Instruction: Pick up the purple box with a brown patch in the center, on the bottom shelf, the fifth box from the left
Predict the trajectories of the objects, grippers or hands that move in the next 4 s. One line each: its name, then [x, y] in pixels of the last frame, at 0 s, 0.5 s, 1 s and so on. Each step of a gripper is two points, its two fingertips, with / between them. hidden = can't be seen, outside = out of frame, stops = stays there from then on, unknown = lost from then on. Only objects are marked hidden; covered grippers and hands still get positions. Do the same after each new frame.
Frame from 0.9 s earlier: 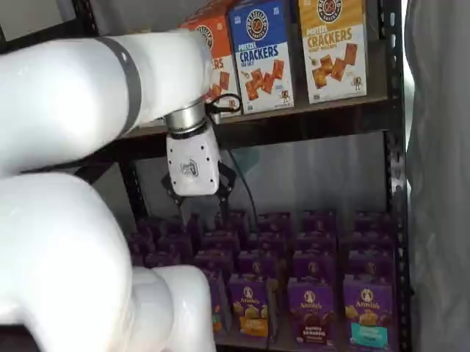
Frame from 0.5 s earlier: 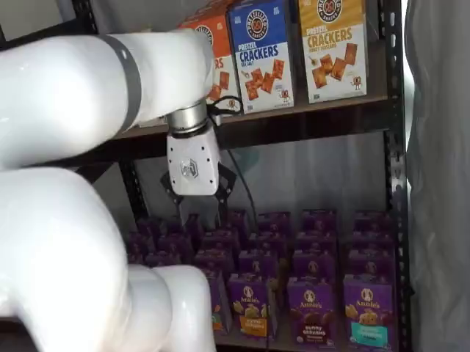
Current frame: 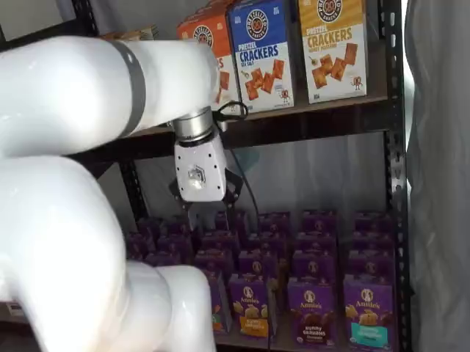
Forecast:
gripper: [196, 224]/[231, 224] [206, 237]/[241, 236] [216, 255]/[250, 254] [228, 275]/[260, 275] [239, 281]/[269, 281] [252, 281]/[281, 281] [266, 280]/[295, 280] [273, 278]/[301, 279] [280, 278]/[308, 278]

